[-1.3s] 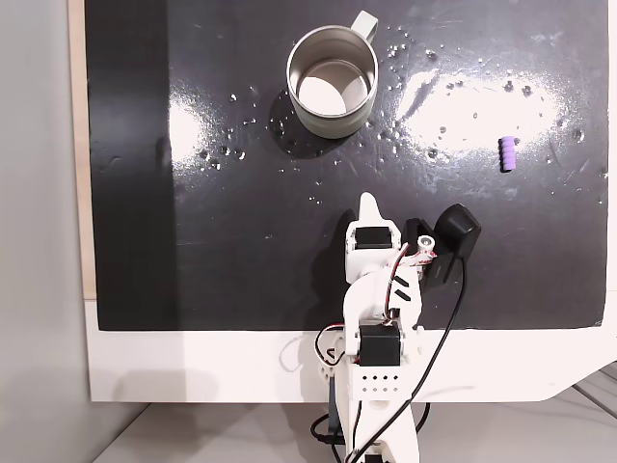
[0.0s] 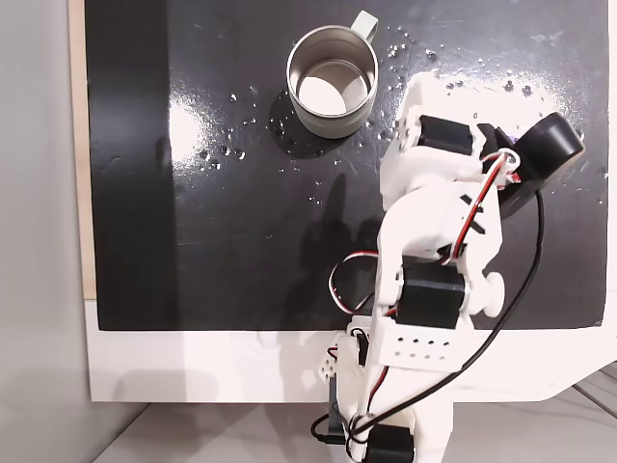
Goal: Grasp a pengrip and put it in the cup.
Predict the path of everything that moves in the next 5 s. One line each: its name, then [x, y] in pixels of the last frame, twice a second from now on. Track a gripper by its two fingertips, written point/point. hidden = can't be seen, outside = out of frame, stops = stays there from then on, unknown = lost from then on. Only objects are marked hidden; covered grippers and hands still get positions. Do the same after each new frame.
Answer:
purple pen grip: [507, 154] hidden hidden hidden [507, 154] [507, 154] hidden hidden hidden [488, 128] [439, 70]
gripper: [420, 73]/[421, 73] [465, 67]/[465, 67] [493, 115]/[493, 115] [497, 152]/[497, 152] [504, 172]/[518, 167] [502, 172]/[530, 160] [491, 164]/[517, 152] [491, 166]/[514, 156] [497, 166]/[498, 166] [492, 128]/[493, 128] [434, 72]/[435, 71]

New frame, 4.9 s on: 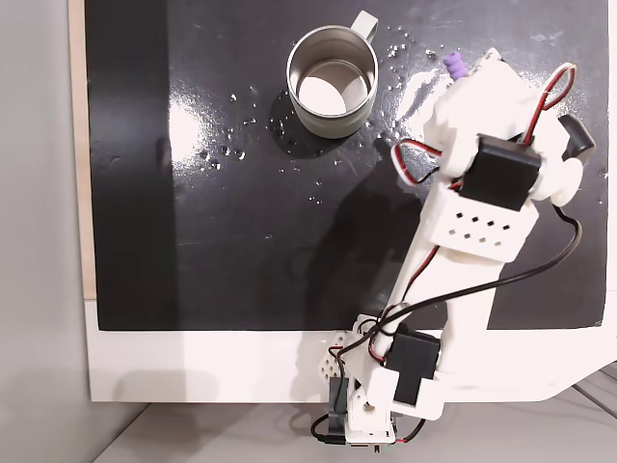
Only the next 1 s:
purple pen grip: [460, 76] [365, 55] [330, 61]
gripper: [454, 83]/[455, 82] [367, 57]/[367, 56] [336, 65]/[336, 64]

